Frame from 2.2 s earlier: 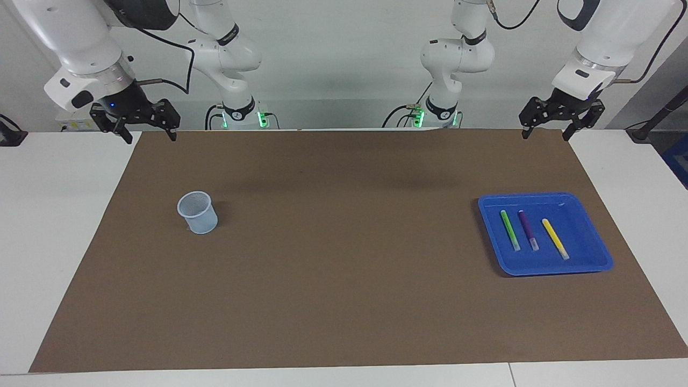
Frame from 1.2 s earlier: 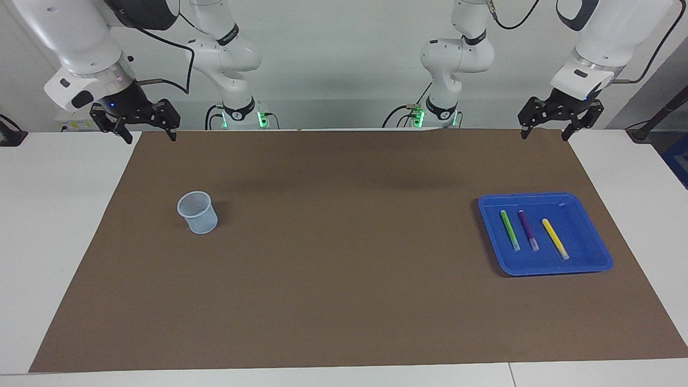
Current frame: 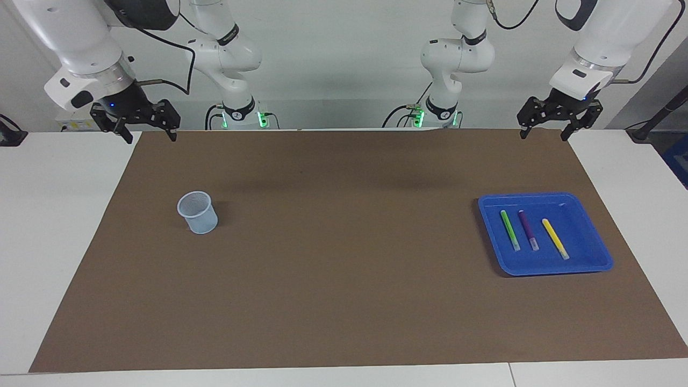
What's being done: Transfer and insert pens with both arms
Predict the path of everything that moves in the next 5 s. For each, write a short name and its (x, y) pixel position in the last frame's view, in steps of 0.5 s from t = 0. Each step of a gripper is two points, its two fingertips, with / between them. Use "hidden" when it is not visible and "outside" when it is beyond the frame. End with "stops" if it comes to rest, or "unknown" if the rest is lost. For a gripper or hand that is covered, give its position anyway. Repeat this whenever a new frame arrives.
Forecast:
robot's left gripper: (526, 136)/(563, 137) (525, 136)/(563, 137) (525, 136)/(563, 137) (525, 136)/(563, 137) (525, 136)/(563, 137) (525, 136)/(563, 137) (525, 136)/(563, 137) (526, 135)/(564, 137) (529, 137)/(567, 138) (541, 140)/(579, 140) (542, 163)/(578, 161)
robot's right gripper: (132, 140)/(173, 138) (132, 140)/(173, 138) (126, 124)/(169, 122) (118, 71)/(164, 69) (111, 68)/(155, 67) (129, 71)/(173, 68) (134, 82)/(176, 79) (130, 81)/(173, 78) (132, 92)/(175, 86) (137, 105)/(178, 98) (148, 110)/(188, 103)

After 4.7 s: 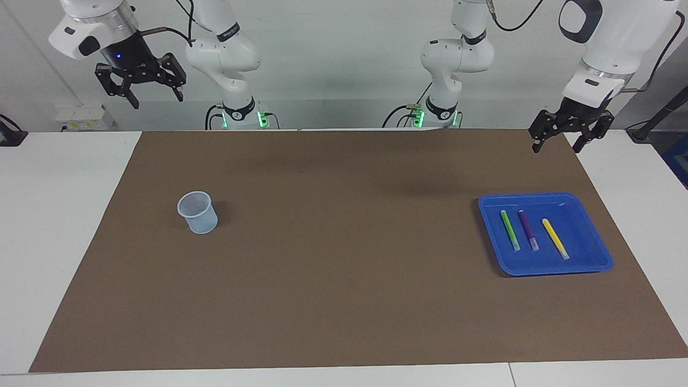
robot's left gripper: (539, 149)/(576, 149) (542, 170)/(578, 168) (534, 197)/(566, 195) (525, 220)/(553, 216) (513, 234)/(536, 228) (508, 236)/(530, 231) (503, 237)/(525, 232) (506, 237)/(525, 233) (506, 242)/(525, 237) (511, 243)/(524, 240) (516, 242)/(522, 241)
robot's right gripper: (138, 105)/(179, 99) (155, 114)/(195, 106) (194, 134)/(232, 128) (227, 141)/(261, 138) (246, 154)/(277, 151) (253, 154)/(284, 152) (258, 152)/(288, 151) stops

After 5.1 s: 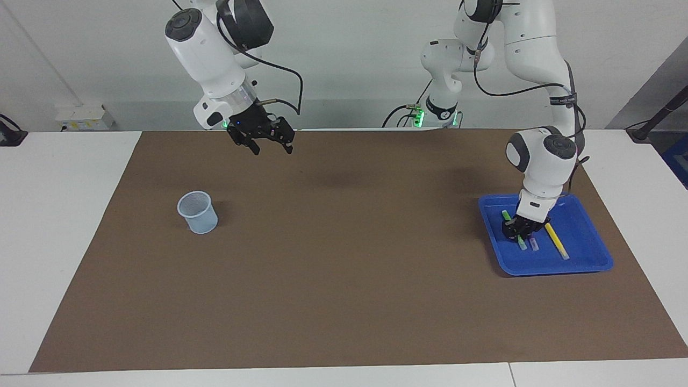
green pen: (514, 230) (514, 230) (514, 230) (514, 230) (512, 223) (512, 220) (517, 206) (526, 191) (533, 186) (552, 182) (550, 180)
robot's left gripper: (516, 242)/(522, 241) (516, 242)/(522, 241) (516, 242)/(522, 241) (515, 242)/(522, 240) (514, 234)/(519, 233) (515, 230)/(520, 229) (519, 217)/(524, 216) (526, 200)/(532, 199) (536, 196)/(540, 194) (571, 189)/(571, 185) (565, 187)/(564, 183)
robot's right gripper: (259, 153)/(290, 152) (259, 153)/(290, 152) (262, 153)/(292, 152) (263, 152)/(292, 152) (263, 152)/(292, 152) (263, 152)/(292, 152) (263, 152)/(292, 152) (266, 151)/(295, 151) (271, 151)/(299, 151) (285, 148)/(312, 148) (296, 149)/(321, 148)

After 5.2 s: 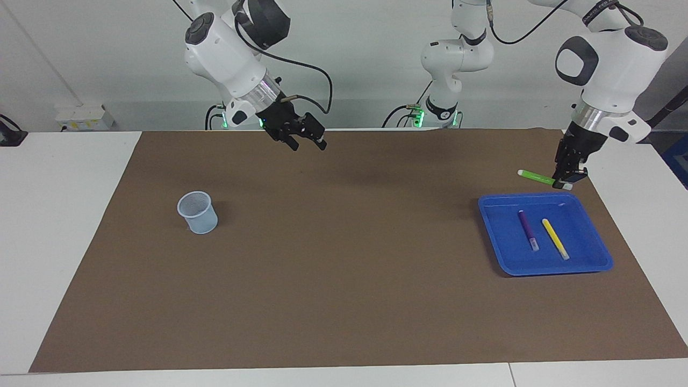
green pen: (545, 180) (499, 177) (440, 172) (412, 165) (398, 160) (393, 158) (390, 156) stops
robot's left gripper: (553, 186)/(551, 182) (499, 185)/(497, 180) (453, 179)/(451, 175) (423, 171)/(422, 167) (411, 167)/(410, 163) (403, 163)/(402, 159) stops
robot's right gripper: (300, 148)/(326, 147) (317, 153)/(344, 152) (333, 156)/(357, 155) (347, 156)/(370, 155) (360, 158)/(384, 157) (365, 156)/(388, 154) (367, 158)/(386, 156) (370, 160)/(383, 159) stops

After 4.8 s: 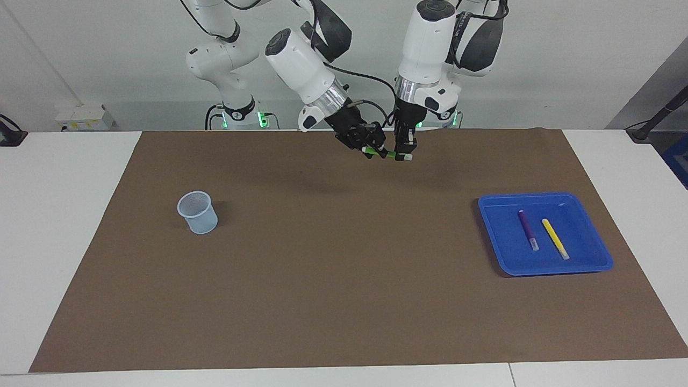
green pen: (387, 154) (387, 154) (387, 153) (387, 153) (387, 163) (385, 166) (367, 170) (332, 177) (284, 179) (213, 180) (191, 189)
robot's left gripper: (400, 160)/(398, 156) (400, 160)/(398, 156) (400, 160)/(398, 156) (399, 160)/(398, 156) (400, 161)/(398, 155) (401, 162)/(398, 153) (401, 162)/(398, 153) (412, 167)/(411, 153) (448, 172)/(458, 158) (506, 174)/(525, 162) (539, 169)/(559, 161)
robot's right gripper: (372, 157)/(385, 156) (374, 154)/(385, 154) (377, 153)/(385, 153) (379, 152)/(386, 152) (379, 153)/(384, 153) (379, 153)/(384, 153) (362, 158)/(368, 157) (325, 167)/(331, 166) (275, 169)/(281, 167) (208, 168)/(215, 166) (181, 176)/(188, 174)

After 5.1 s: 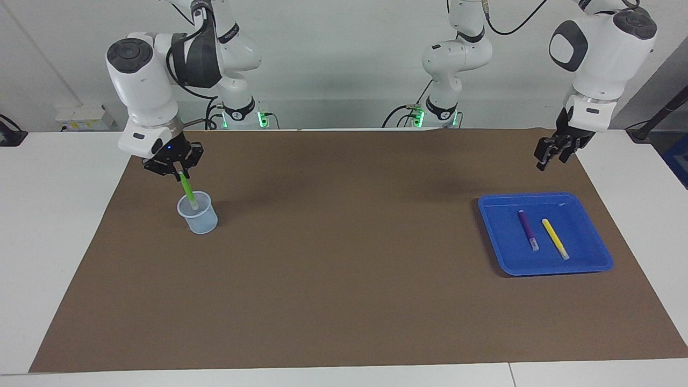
green pen: (188, 190) (186, 201) (191, 205) (197, 207) stops
robot's left gripper: (543, 168)/(563, 160) (556, 169)/(578, 164) (546, 197)/(567, 192) (535, 223)/(556, 219) (529, 232)/(549, 229) (528, 236)/(547, 233) (525, 238)/(544, 234) (526, 238)/(541, 235) (526, 238)/(540, 235) (526, 240)/(539, 238) (530, 241)/(535, 239)
robot's right gripper: (179, 179)/(186, 177) (175, 189)/(182, 186) (179, 189)/(188, 187) (168, 188)/(202, 178) (207, 170)/(241, 162) (262, 161)/(295, 155) (291, 153)/(321, 148) (298, 150)/(327, 147) stops

